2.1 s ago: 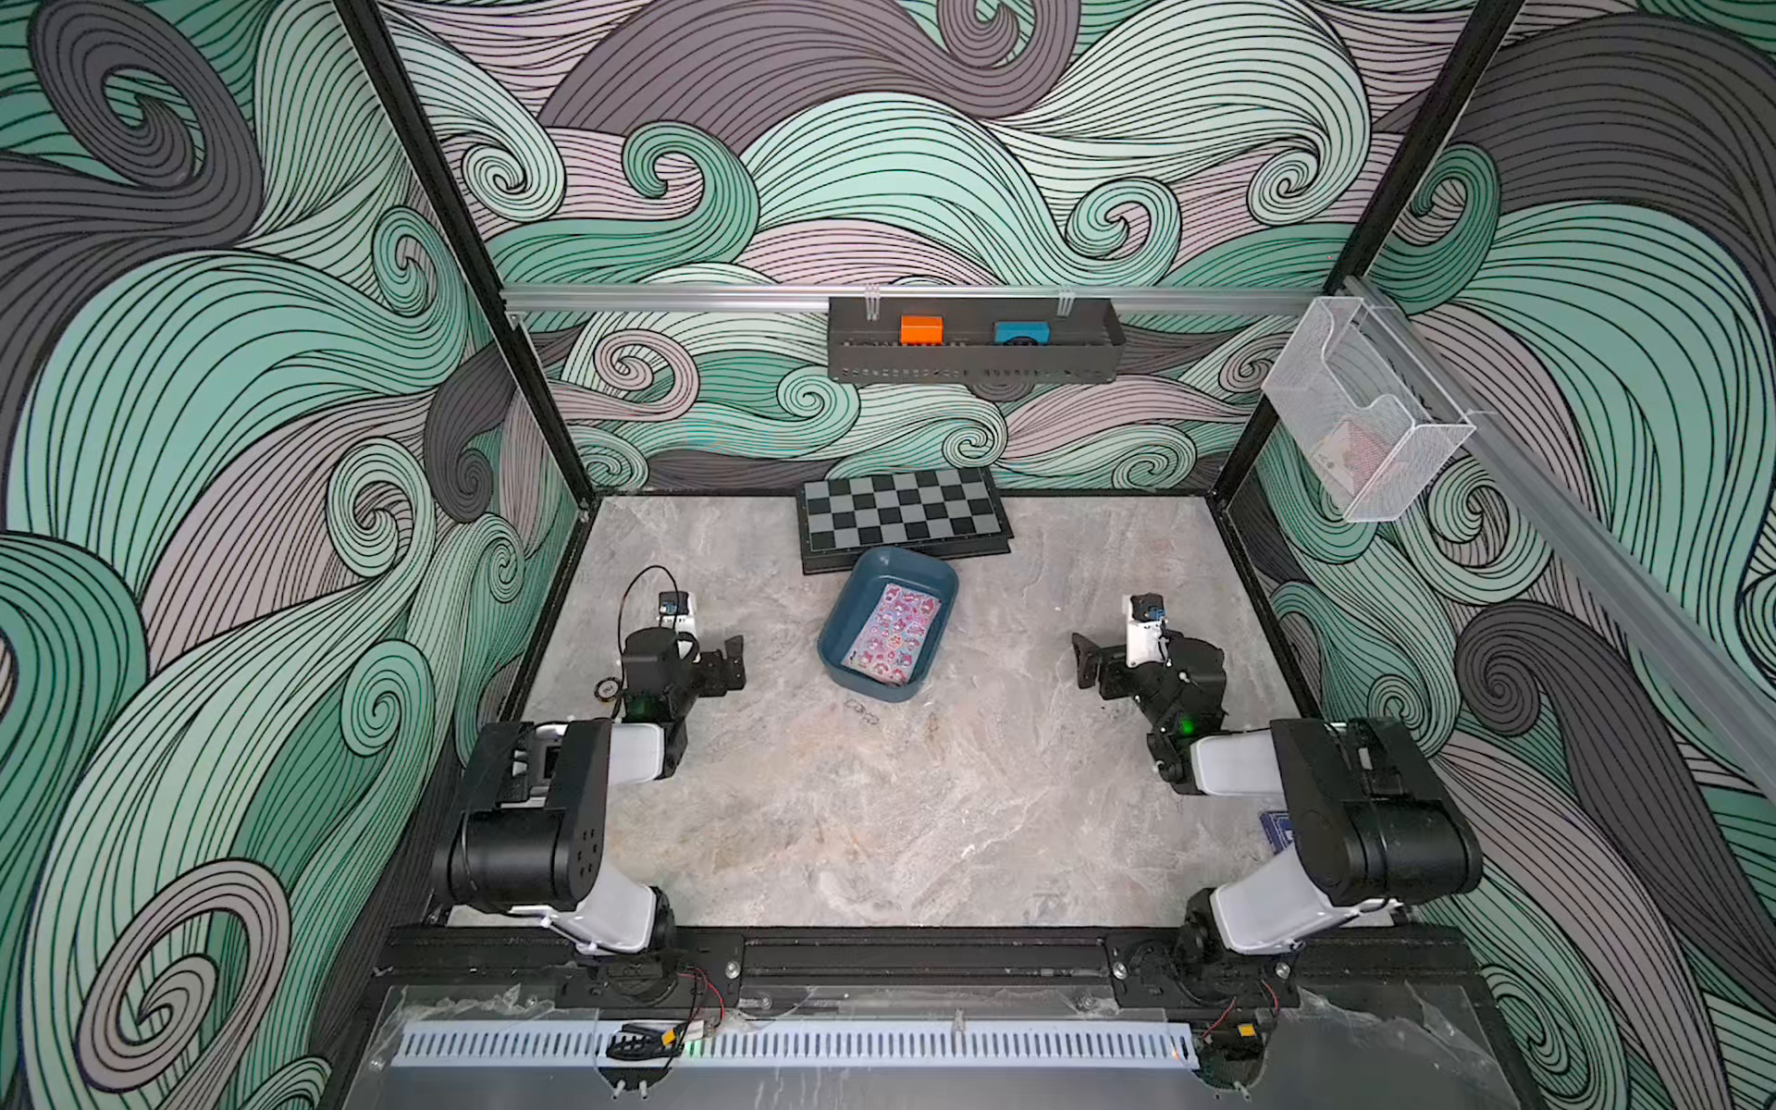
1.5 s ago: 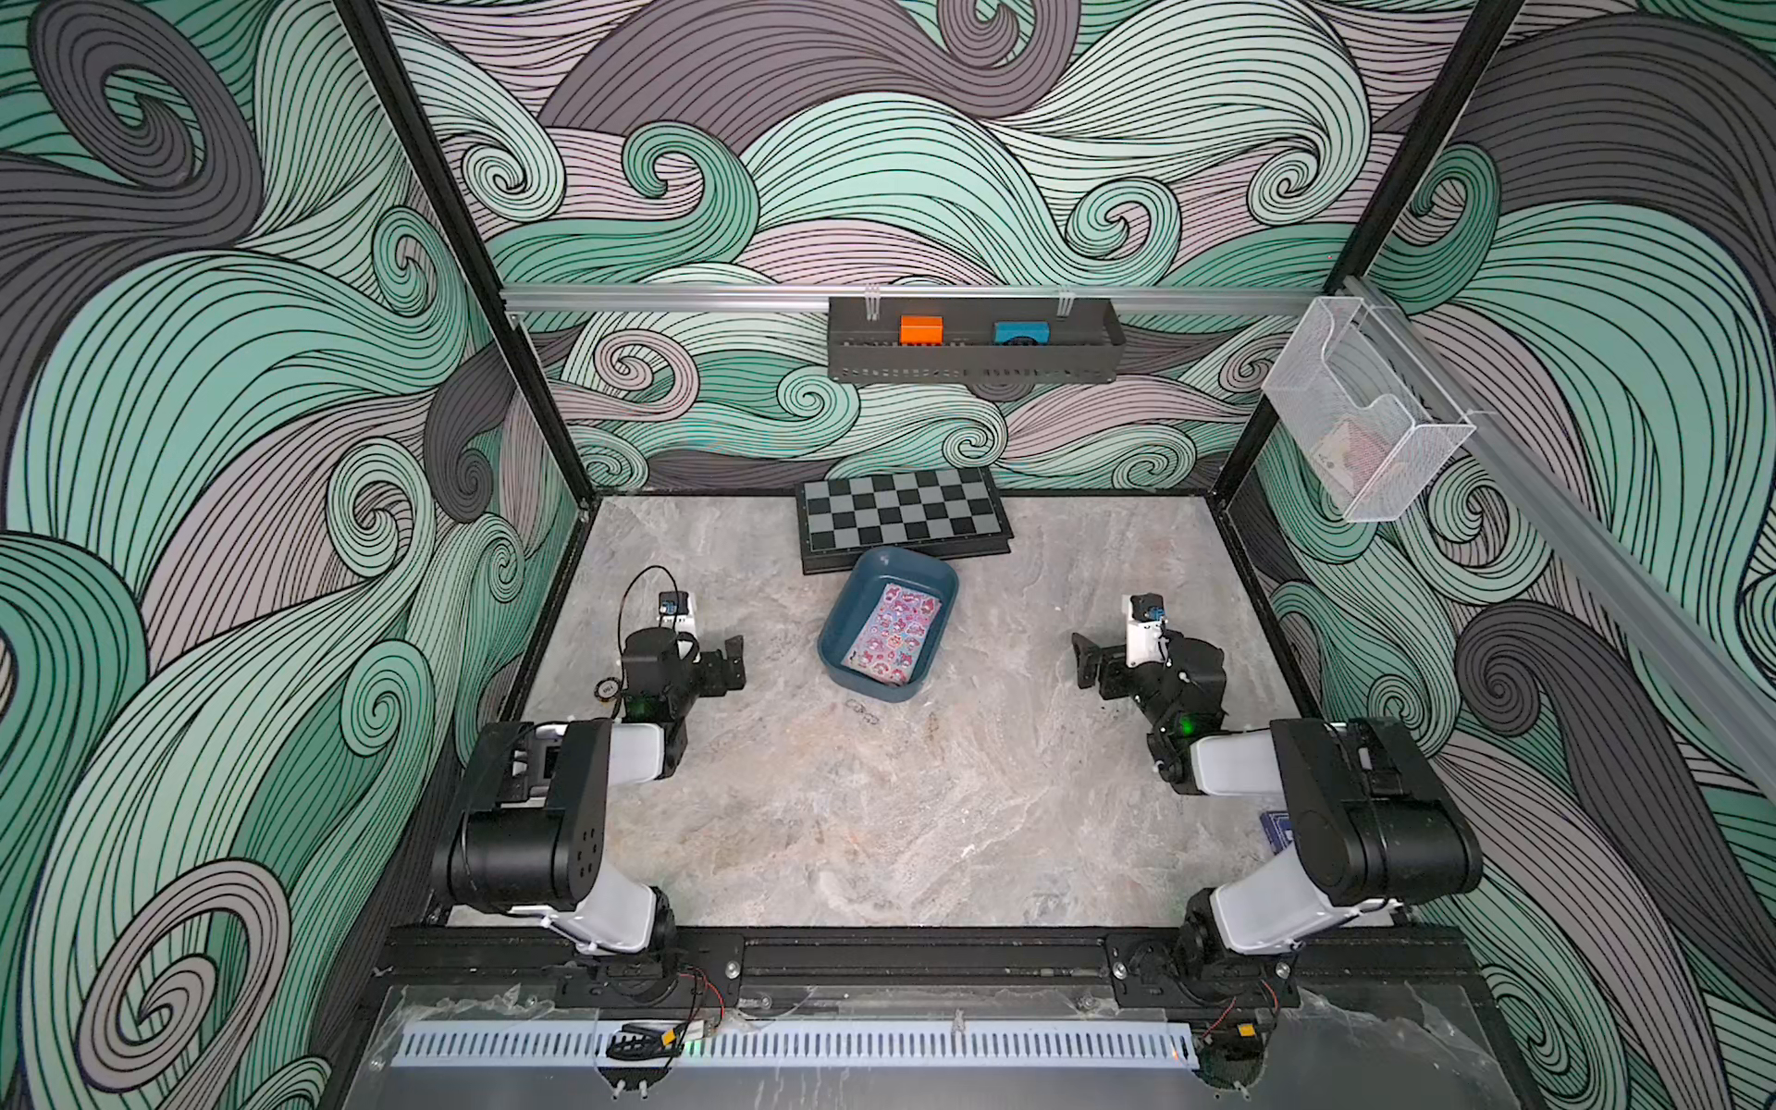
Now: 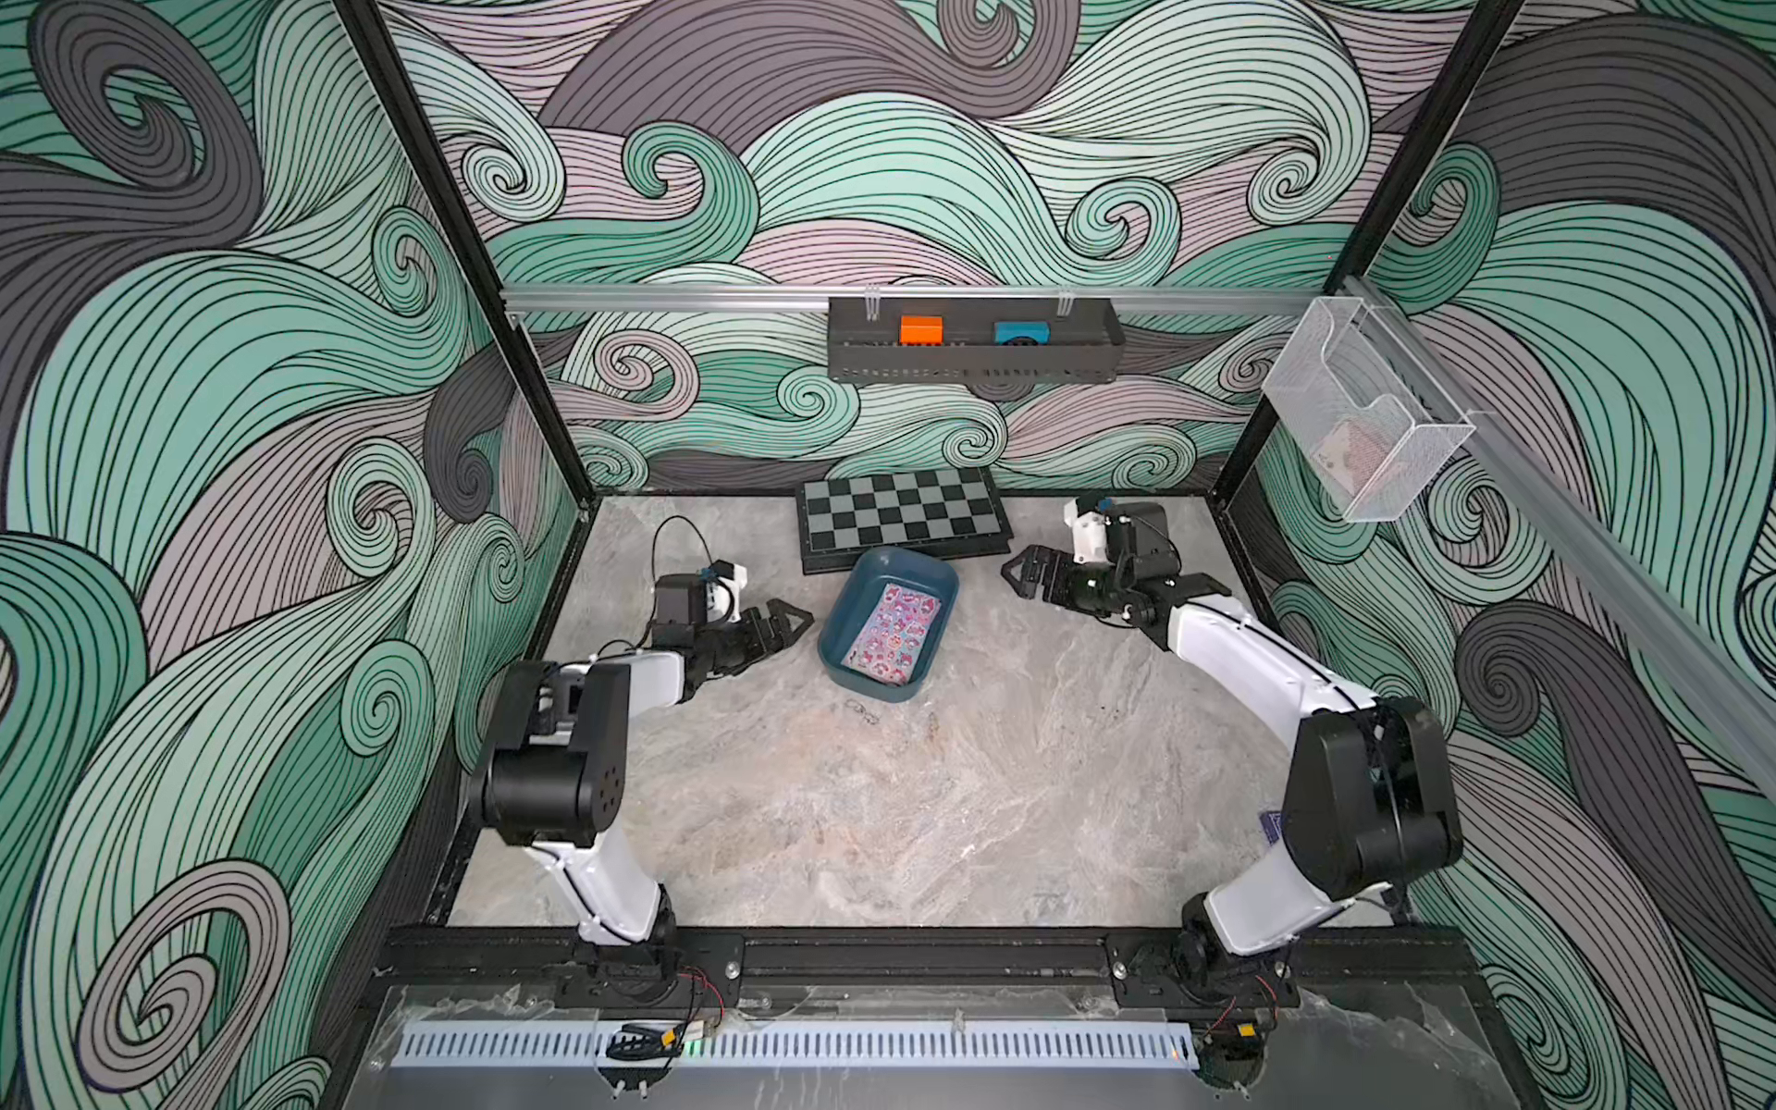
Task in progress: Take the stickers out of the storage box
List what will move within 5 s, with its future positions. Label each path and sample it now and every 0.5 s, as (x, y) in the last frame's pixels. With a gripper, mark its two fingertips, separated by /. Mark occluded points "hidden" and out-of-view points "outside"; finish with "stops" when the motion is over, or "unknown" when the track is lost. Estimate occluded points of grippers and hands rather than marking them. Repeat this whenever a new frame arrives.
teal storage box: (888, 622) (927, 620) (957, 619) stops
pink sticker sheet with small colourful stickers: (891, 633) (922, 633) (946, 633) stops
left gripper: (780, 599)/(813, 622) (835, 610)/(862, 637) (877, 618)/(899, 649) stops
right gripper: (1002, 569)/(1021, 597) (962, 575)/(980, 601) (927, 583)/(942, 609) (915, 599)/(926, 627) (916, 608)/(927, 635) (928, 608)/(939, 635) stops

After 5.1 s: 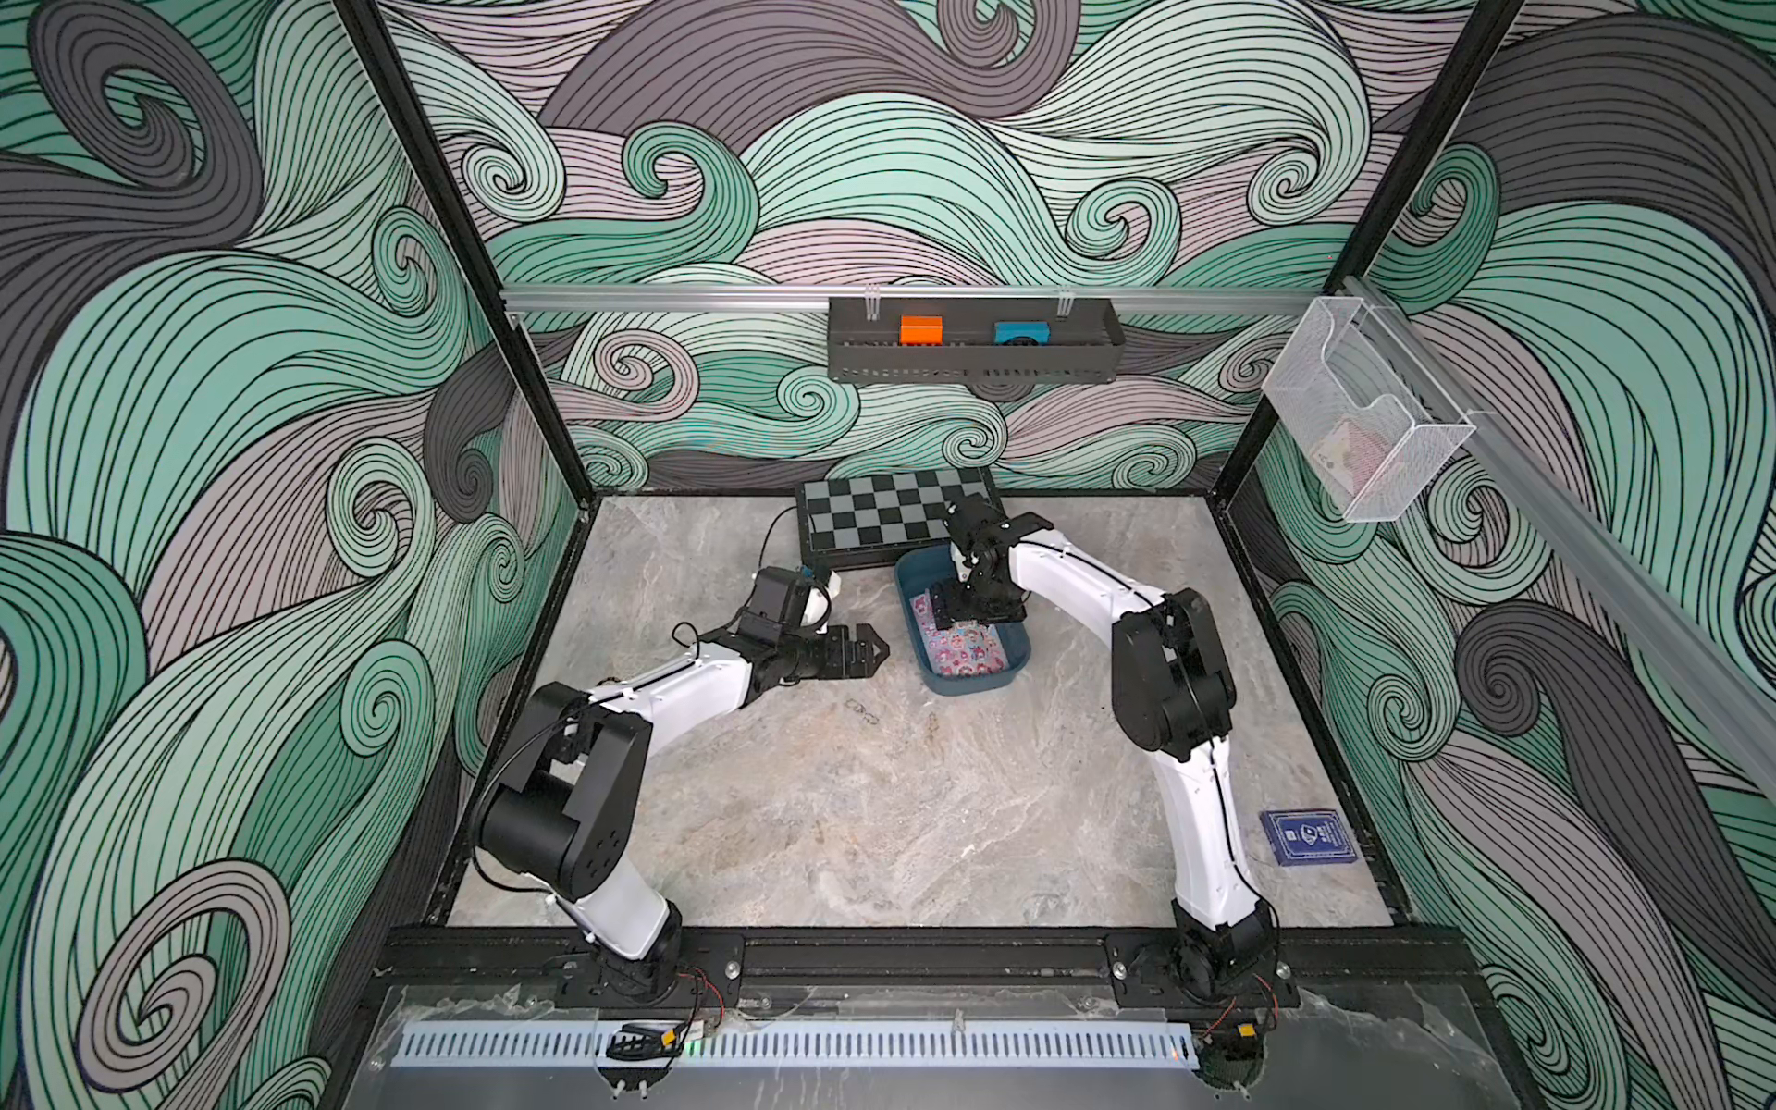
pink sticker sheet with small colourful stickers: (957, 630) (957, 630) (955, 631) (954, 633) (960, 631) (964, 629) (967, 625) (975, 605) (949, 582) (927, 576) (917, 561)
left gripper: (871, 624)/(891, 655) (871, 627)/(891, 655) (871, 628)/(892, 660) (871, 630)/(894, 663) (871, 630)/(894, 663) (871, 630)/(894, 663) (873, 629)/(896, 662) (886, 614)/(908, 643) (904, 587)/(924, 613) stops
right gripper: (930, 597)/(941, 627) (921, 605)/(932, 633) (926, 606)/(937, 634) (917, 608)/(928, 636) (924, 605)/(936, 633) (935, 601)/(945, 628) (946, 595)/(955, 619) (960, 581)/(967, 600) (939, 567)/(944, 579) (916, 564)/(922, 575) (906, 545)/(912, 557)

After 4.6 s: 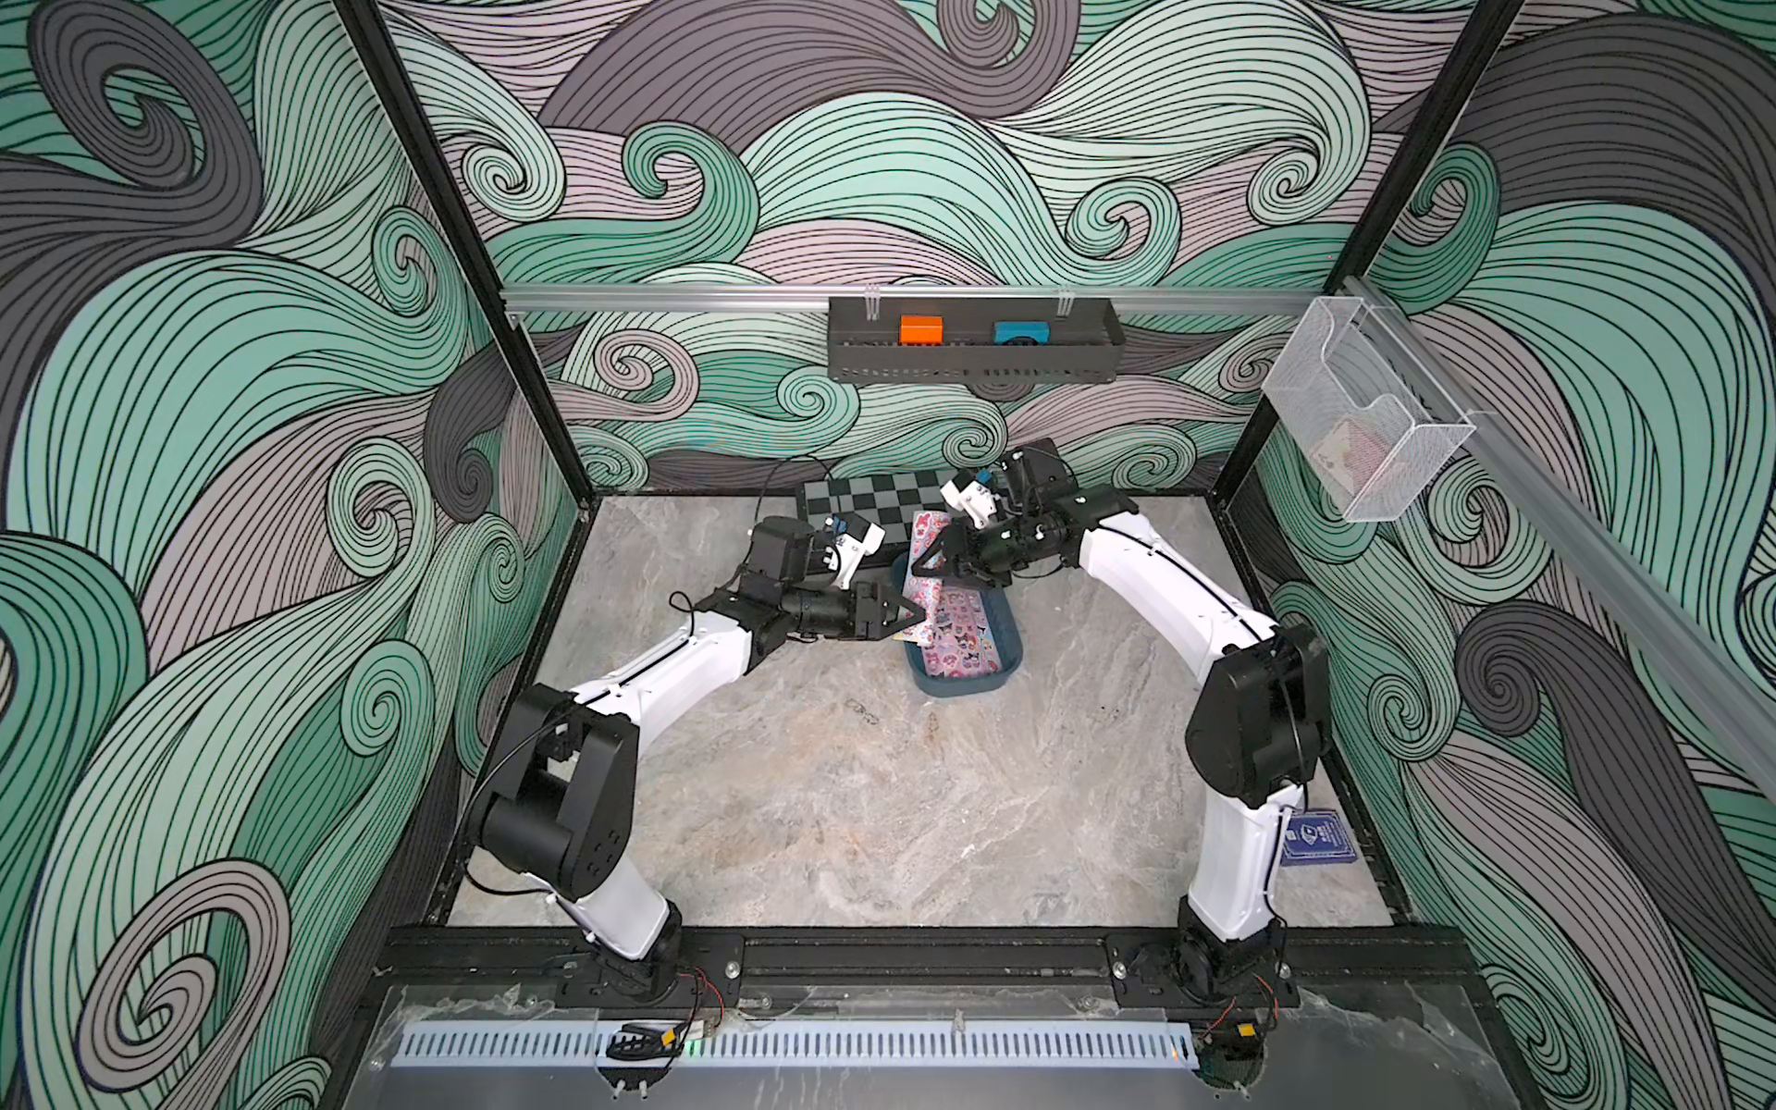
pink sticker sheet with small colourful stickers: (924, 574) (915, 558) (906, 541) (897, 527) (887, 527) (874, 527) (848, 536) (795, 572) (722, 621) (707, 650) (704, 662)
left gripper: (905, 591)/(927, 616) (901, 577)/(921, 599) (897, 563)/(915, 582) (892, 552)/(908, 569) (878, 554)/(895, 570) (851, 559)/(868, 573) (828, 568)/(843, 582) (758, 603)/(782, 622) (667, 661)/(700, 689) (648, 674)/(679, 707) (651, 667)/(680, 700)
right gripper: (913, 563)/(919, 574) (904, 541)/(911, 553) (895, 518)/(903, 531) (889, 499)/(898, 513) (892, 499)/(900, 515) (885, 509)/(891, 520) (863, 525)/(869, 533) (802, 565)/(807, 574) (721, 617)/(723, 626) (717, 646)/(721, 654) (719, 660)/(725, 668)

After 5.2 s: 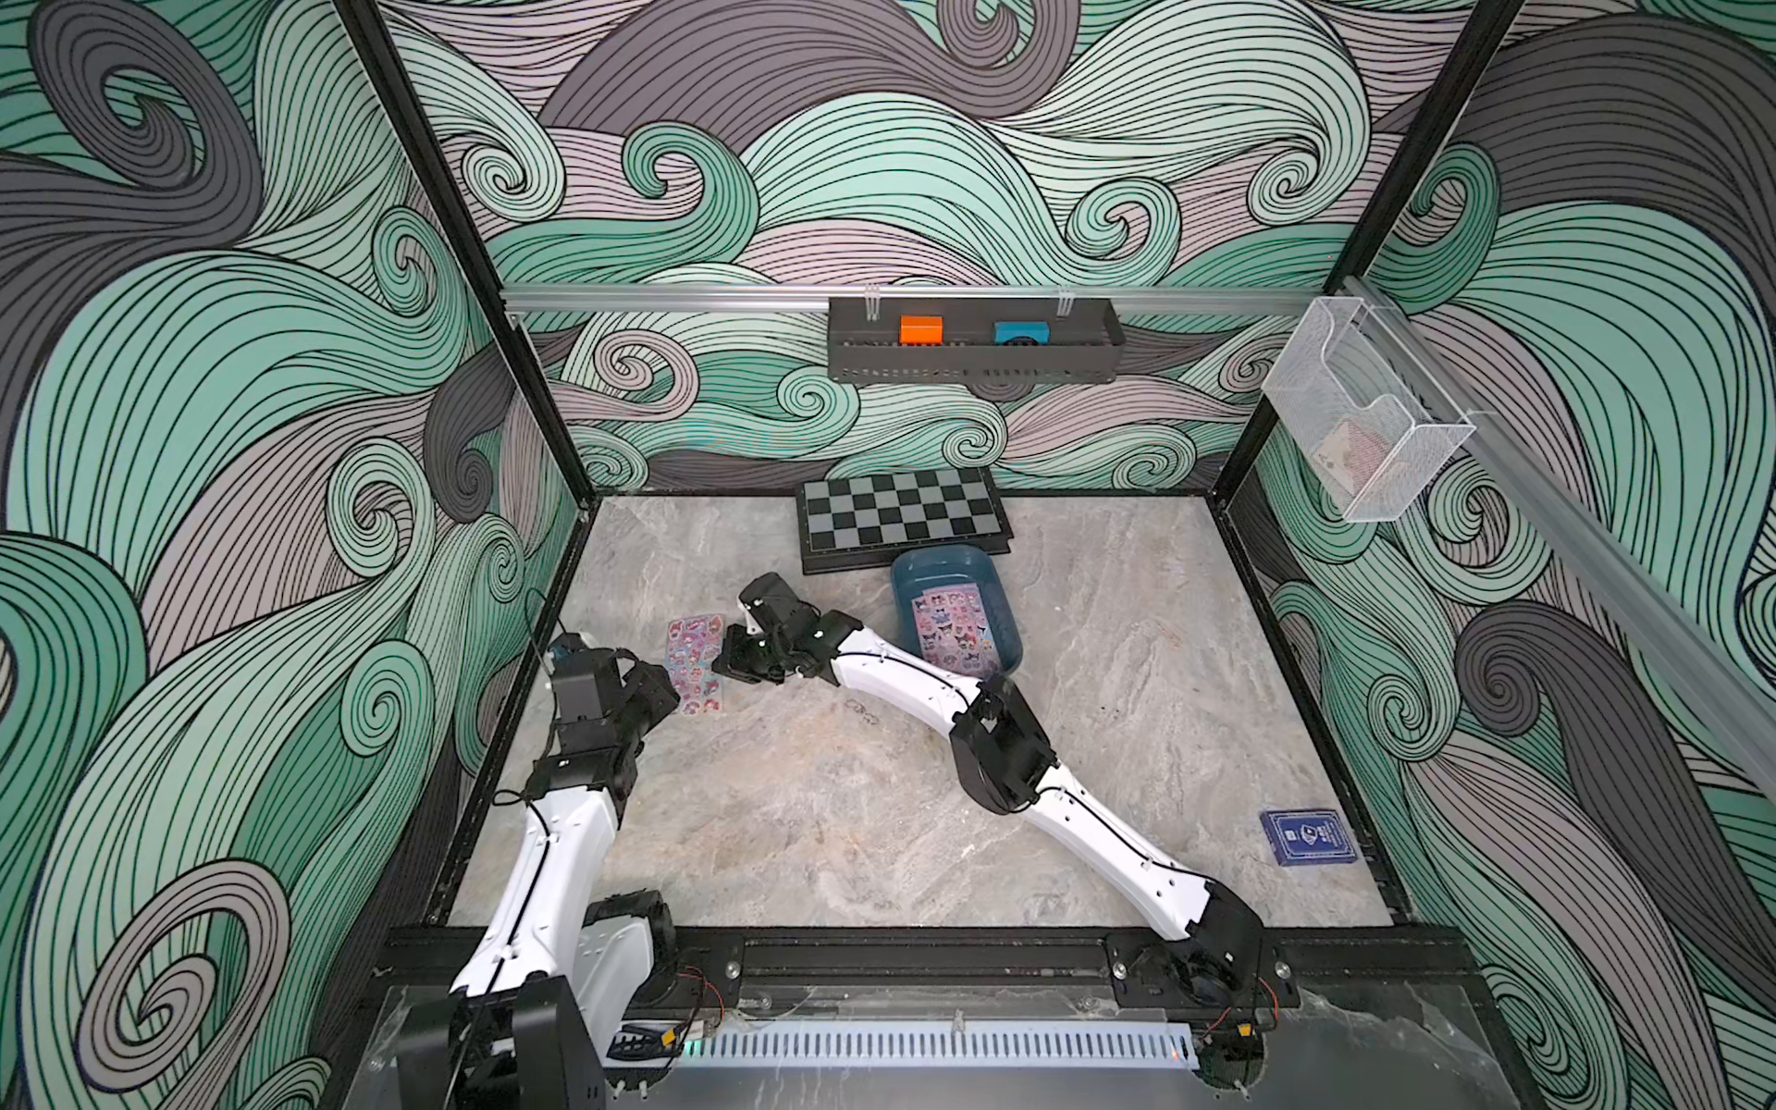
left gripper: (652, 666)/(680, 699) (652, 664)/(680, 699) (668, 657)/(691, 688) (714, 648)/(740, 668) (759, 645)/(787, 665) (794, 643)/(822, 666) stops
right gripper: (710, 663)/(716, 672) (706, 656)/(716, 669) (778, 604)/(796, 622) (899, 571)/(916, 593) (917, 586)/(932, 610) (911, 605)/(925, 633) stops

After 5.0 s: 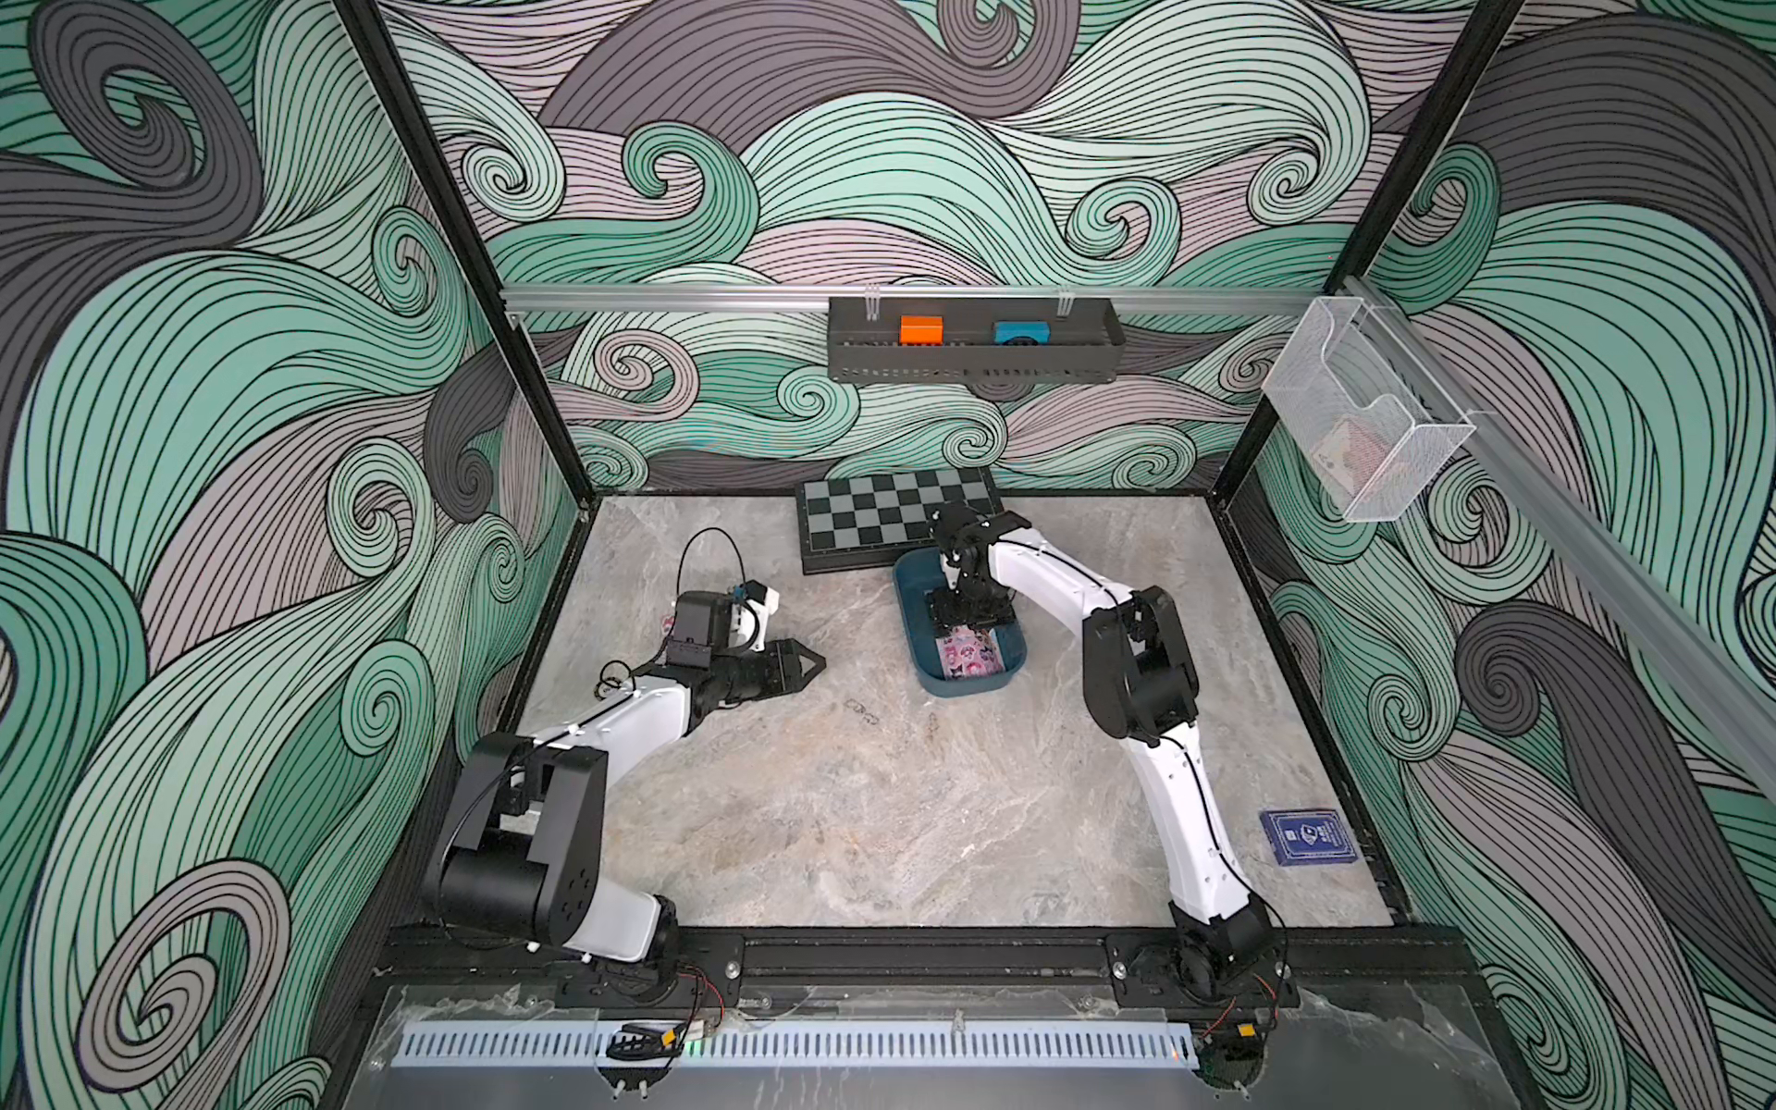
pink cartoon sticker sheet: (963, 630) (966, 629) (968, 627) (977, 608) (968, 569) (953, 568) (937, 566) (928, 569) (921, 569) (913, 536) (890, 525)
left gripper: (796, 638)/(827, 663) (796, 641)/(827, 666) (796, 641)/(827, 666) (799, 644)/(830, 669) (855, 569)/(874, 583) (882, 577)/(903, 593) (909, 584)/(931, 604) (915, 586)/(937, 608) (913, 586)/(932, 608) (907, 558)/(924, 574) (882, 545)/(899, 560)
right gripper: (924, 608)/(938, 635) (939, 606)/(950, 633) (943, 597)/(955, 622) (957, 583)/(966, 602) (955, 555)/(963, 569) (938, 552)/(945, 565) (921, 550)/(927, 561) (918, 547)/(923, 558) (926, 530)/(932, 541) (910, 491)/(919, 502) (902, 499)/(910, 511)

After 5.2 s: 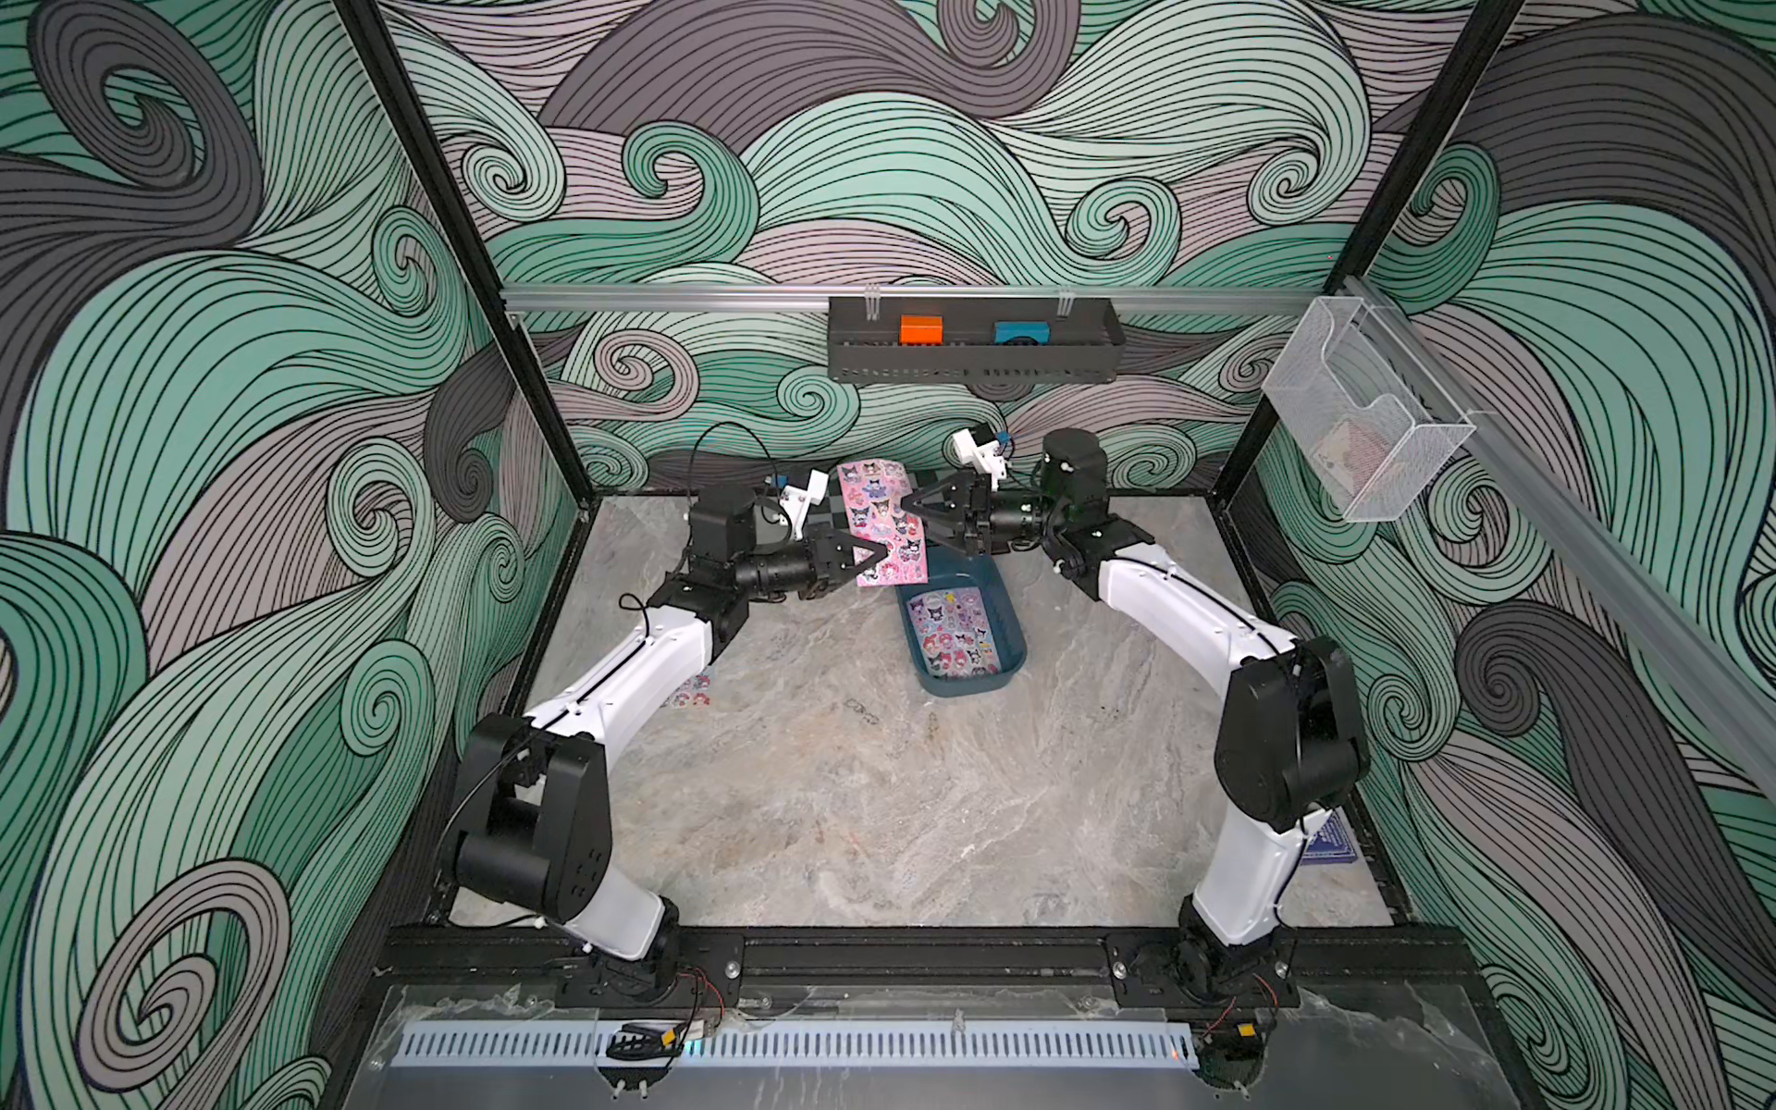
pink cartoon sticker sheet: (882, 522) (877, 524) (841, 569) (808, 625) (778, 665) (759, 667) stops
left gripper: (874, 541)/(891, 555) (863, 544)/(877, 558) (803, 578)/(822, 594) (741, 618)/(761, 636) (700, 643)/(722, 662) (702, 641)/(725, 658) (702, 641)/(727, 658) (702, 641)/(727, 656) (703, 640)/(728, 654) (724, 639)/(749, 655) (763, 641)/(788, 660)
right gripper: (899, 502)/(907, 513) (885, 522)/(891, 530) (848, 568)/(854, 576) (815, 623)/(823, 632) (787, 663)/(795, 671) (768, 667)/(776, 675) (759, 655)/(769, 664) (766, 648)/(782, 662) (800, 620)/(819, 637) (890, 578)/(907, 598) (966, 580)/(982, 602)

